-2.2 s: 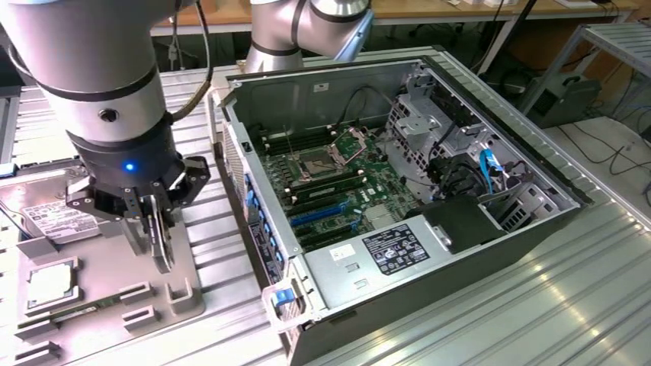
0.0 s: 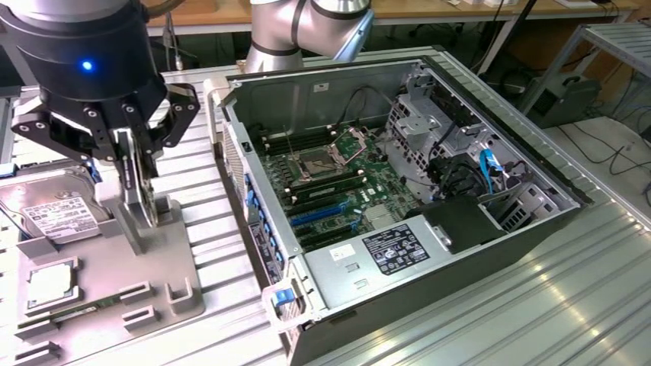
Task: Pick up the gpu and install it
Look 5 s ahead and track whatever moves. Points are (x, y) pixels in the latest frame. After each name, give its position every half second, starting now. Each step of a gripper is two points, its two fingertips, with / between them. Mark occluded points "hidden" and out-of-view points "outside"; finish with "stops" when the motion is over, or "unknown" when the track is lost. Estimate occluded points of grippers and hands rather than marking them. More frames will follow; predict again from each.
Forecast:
graphics card with fan: (143, 172) (140, 165) (138, 157) (135, 151) (132, 145) (129, 138) (126, 130) (127, 124) (129, 119) (131, 114) (133, 110)
gripper: (150, 170)/(130, 174) (148, 163)/(127, 167) (145, 156)/(123, 160) (142, 147)/(120, 151) (140, 142)/(117, 146) (138, 135)/(114, 139) (134, 127)/(110, 130) (131, 118)/(107, 121) (127, 107)/(102, 110) (127, 105)/(101, 108) (135, 104)/(110, 107)

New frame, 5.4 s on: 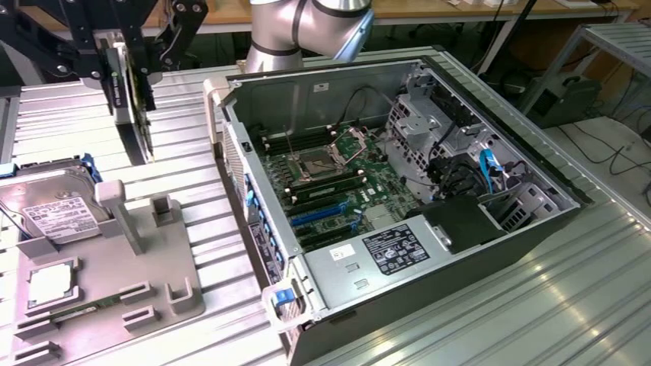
graphics card with fan: (135, 106) (147, 104) (159, 103) (169, 102) (180, 101) (189, 100) (195, 100) (202, 99) (209, 99) (214, 99) (219, 98)
gripper: (147, 103)/(123, 106) (157, 102)/(133, 105) (168, 101)/(144, 104) (179, 100)/(156, 102) (189, 98)/(166, 101) (197, 97)/(175, 100) (203, 97)/(181, 99) (210, 96)/(188, 99) (214, 97)/(193, 99) (218, 97)/(197, 99) (223, 97)/(203, 99)

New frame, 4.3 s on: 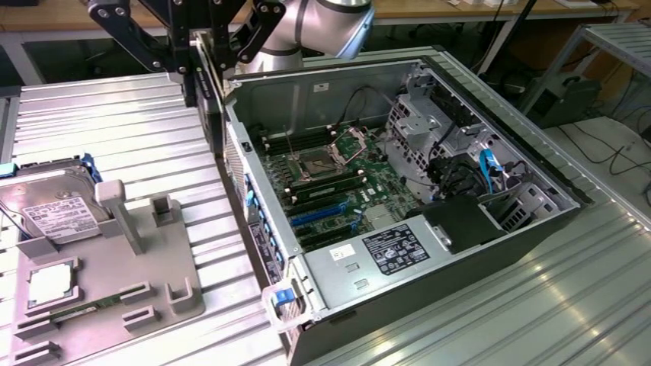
graphics card with fan: (212, 99) (217, 98) (223, 98) (231, 97) (240, 96) (248, 96) (254, 96) (259, 95) (265, 94) (272, 94) (280, 94)
gripper: (217, 97)/(196, 99) (221, 97)/(201, 99) (226, 97)/(206, 99) (236, 97)/(216, 99) (243, 96)/(224, 99) (251, 96)/(231, 98) (256, 96)/(237, 98) (261, 96)/(243, 98) (266, 96)/(248, 98) (273, 96)/(255, 98) (279, 96)/(261, 98)

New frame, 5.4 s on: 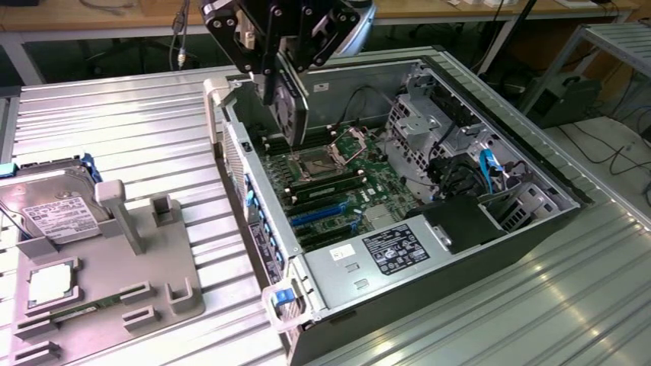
graphics card with fan: (286, 94) (293, 93) (300, 92) (307, 91) (315, 91) (326, 90) (337, 89) (345, 89) (353, 88) (360, 88) (367, 87)
gripper: (285, 96)/(268, 98) (291, 95)/(274, 98) (297, 95)/(281, 98) (308, 95)/(292, 97) (318, 94)/(302, 97) (328, 94)/(313, 96) (337, 93)/(322, 96) (345, 93)/(331, 95) (353, 93)/(339, 95) (360, 93)/(346, 95) (365, 93)/(351, 96)

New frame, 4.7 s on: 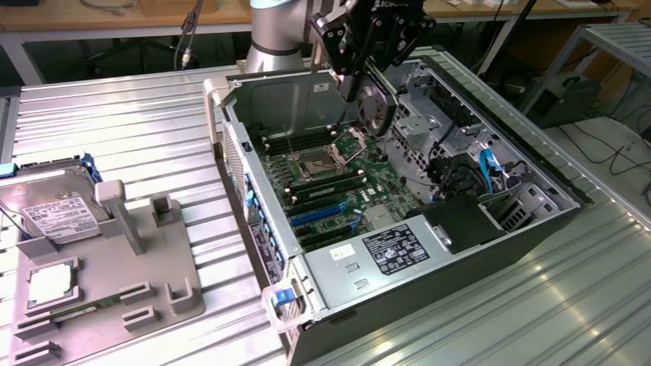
graphics card with fan: (363, 87) (370, 87) (375, 86) (380, 86) stops
gripper: (362, 93)/(348, 95) (367, 93)/(354, 95) (375, 92)/(362, 95) (380, 92)/(367, 95) stops

